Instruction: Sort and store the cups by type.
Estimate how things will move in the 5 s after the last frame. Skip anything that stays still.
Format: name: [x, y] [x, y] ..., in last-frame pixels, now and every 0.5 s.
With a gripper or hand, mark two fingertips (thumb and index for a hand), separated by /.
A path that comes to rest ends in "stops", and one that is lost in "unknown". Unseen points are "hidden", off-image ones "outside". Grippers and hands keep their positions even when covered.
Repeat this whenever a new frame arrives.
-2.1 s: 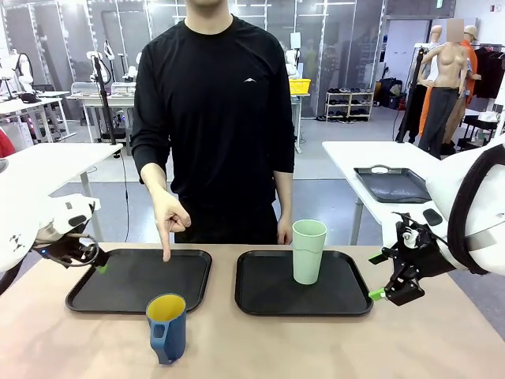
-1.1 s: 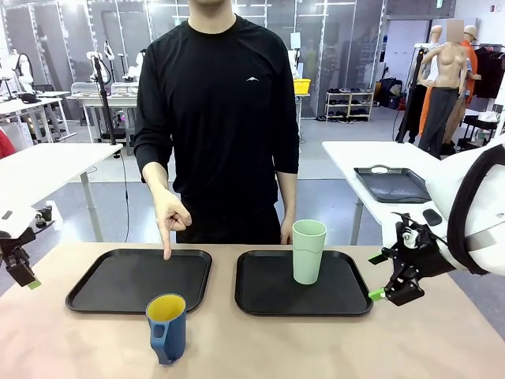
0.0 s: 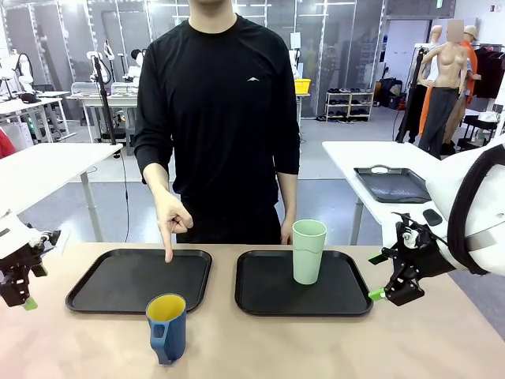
robot's left gripper: [31, 308]/[43, 277] [37, 324]/[57, 292] [60, 335]/[86, 302] [91, 332]/[113, 299] [99, 329]/[123, 298] [103, 321]/[124, 290] [106, 324]/[128, 292] [126, 326]/[147, 295] [136, 336]/[157, 304] [147, 337]/[167, 306] [157, 338]/[177, 307]

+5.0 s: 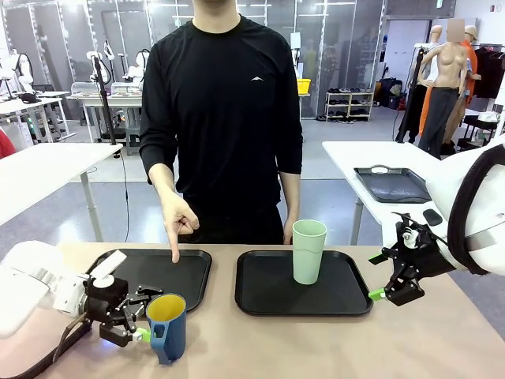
blue mug with yellow interior: [166, 328] [166, 328] [171, 324] [171, 323] [167, 313] [144, 273] [133, 251] [133, 248] [129, 237] [135, 237] [136, 245]
hand on the left: [195, 229]/[175, 262] [194, 229]/[174, 262] [195, 229]/[175, 263] [187, 230]/[176, 250] [181, 233]/[176, 241] [180, 239]/[176, 247] stops
robot's left gripper: [157, 338]/[177, 307] [167, 340]/[187, 309] [179, 332]/[195, 306] [188, 324]/[195, 313] [176, 323]/[192, 298] [144, 270]/[155, 246] [141, 245]/[148, 223] [142, 250]/[149, 227] [138, 238]/[144, 217] [143, 237]/[147, 220] [145, 245]/[148, 228]

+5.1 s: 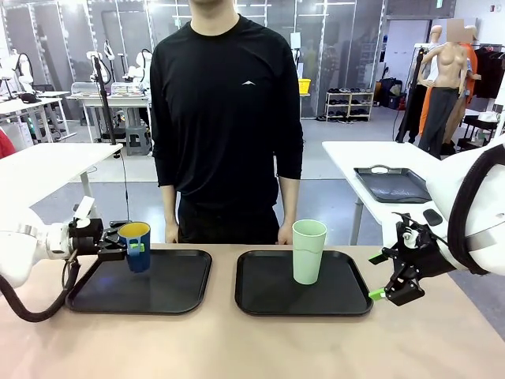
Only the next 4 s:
robot's left gripper: [144, 246]/[148, 229] [145, 250]/[149, 234] [147, 254]/[151, 238] [143, 257]/[149, 238] [139, 259]/[145, 239] [129, 259]/[134, 240] [109, 263]/[115, 244] [83, 253]/[89, 233] [74, 253]/[79, 232]

